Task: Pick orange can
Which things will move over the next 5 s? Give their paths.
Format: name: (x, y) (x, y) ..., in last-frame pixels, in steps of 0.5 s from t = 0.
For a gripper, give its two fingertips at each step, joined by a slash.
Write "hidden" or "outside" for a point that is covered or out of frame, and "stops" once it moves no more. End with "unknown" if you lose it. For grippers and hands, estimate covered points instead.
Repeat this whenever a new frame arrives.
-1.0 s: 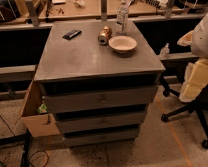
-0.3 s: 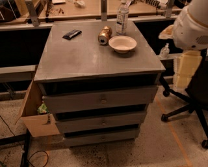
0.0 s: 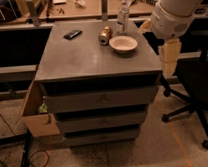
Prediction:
robot gripper: (138, 31)/(167, 77) (116, 20)/(149, 59) (108, 8)/(143, 48) (109, 12)/(146, 49) (113, 9)/(147, 47) (111, 8)/(142, 44) (109, 7)/(138, 41) (105, 8)/(132, 39) (96, 15)/(126, 39) (95, 13)/(125, 36) (94, 13)/(125, 34)

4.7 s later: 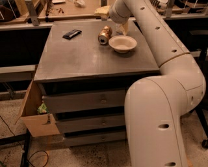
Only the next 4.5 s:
orange can: (105, 35) (105, 35) (105, 35) (105, 35) (105, 35) (103, 35) (99, 35) stops
robot gripper: (94, 13)/(125, 35) (94, 13)/(125, 33) (92, 15)/(122, 33) (88, 19)/(118, 35) (86, 26)/(114, 37) (88, 34)/(110, 40) (90, 38)/(105, 42) (90, 39)/(103, 42) (90, 35)/(103, 40) (91, 32)/(104, 39)

